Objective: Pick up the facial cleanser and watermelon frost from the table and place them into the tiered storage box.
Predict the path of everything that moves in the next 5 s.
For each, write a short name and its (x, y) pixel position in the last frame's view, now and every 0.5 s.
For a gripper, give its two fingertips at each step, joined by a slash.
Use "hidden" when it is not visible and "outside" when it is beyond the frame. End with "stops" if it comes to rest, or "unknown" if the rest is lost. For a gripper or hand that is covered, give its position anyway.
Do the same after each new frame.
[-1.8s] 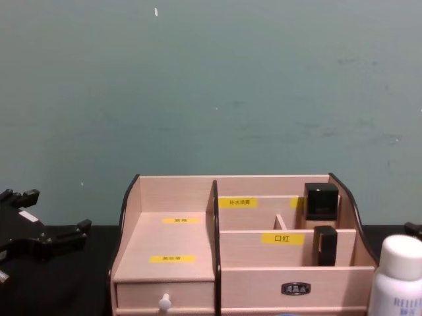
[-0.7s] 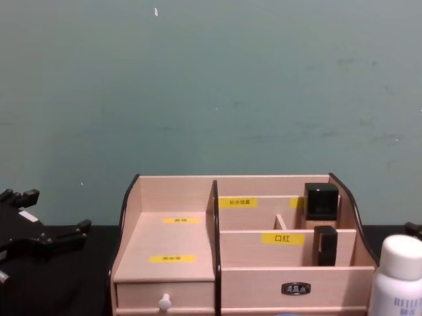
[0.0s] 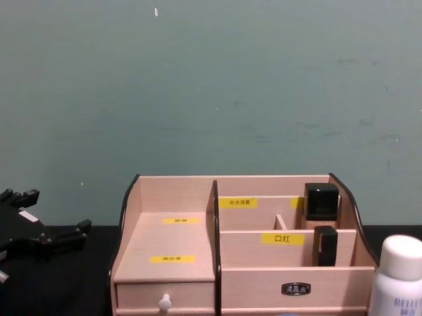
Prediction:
white spray bottle: (394, 315) (394, 315) (394, 315) (394, 315) (394, 315) (394, 315) (394, 315) (394, 315) (394, 315) (393, 311) (378, 280)
robot's right gripper: outside outside outside outside outside (386, 315)/outside (364, 308)/(410, 276) (361, 308)/(407, 277) (367, 302)/(400, 279) (370, 300)/(398, 281) (358, 267)/(384, 247)

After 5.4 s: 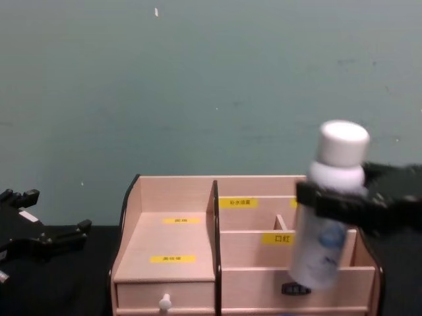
white spray bottle: (329, 205) (298, 178) (272, 157) (267, 159) (264, 180) (263, 202) (257, 209) stops
robot's right gripper: (300, 188)/(328, 171) (247, 142)/(276, 129) (253, 144)/(280, 133) (247, 145)/(273, 135) (242, 166)/(268, 155) (244, 194)/(269, 183) (241, 196)/(271, 183) (243, 179)/(285, 160) (286, 173)/(332, 148) (329, 290)/(381, 258) outside

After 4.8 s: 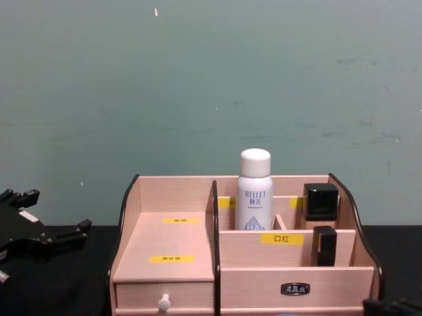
cream jar with blue lid: (284, 315) (284, 315) (284, 315) (284, 315) (284, 315) (284, 315) (284, 315) (283, 315) (278, 315) (251, 294) (205, 237)
robot's right gripper: outside/(369, 310) outside outside outside outside outside outside outside outside (232, 293)/(272, 268) (184, 231)/(223, 210)

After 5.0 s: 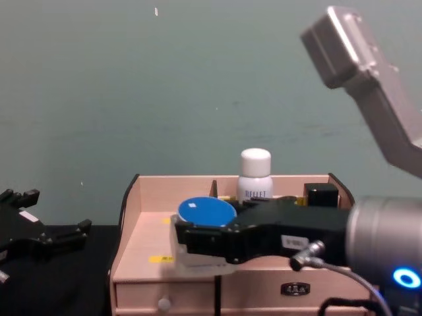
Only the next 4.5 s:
cream jar with blue lid: (205, 237) (188, 223) (178, 212) (178, 213) (177, 217) (177, 220) (177, 224) stops
robot's right gripper: (184, 231)/(223, 210) (163, 210)/(202, 193) (158, 205)/(195, 187) (158, 207)/(194, 189) (158, 210)/(194, 191) (153, 212)/(200, 188) (151, 196)/(201, 171) (201, 132)/(255, 110) (360, 110)/outside (406, 166)/outside

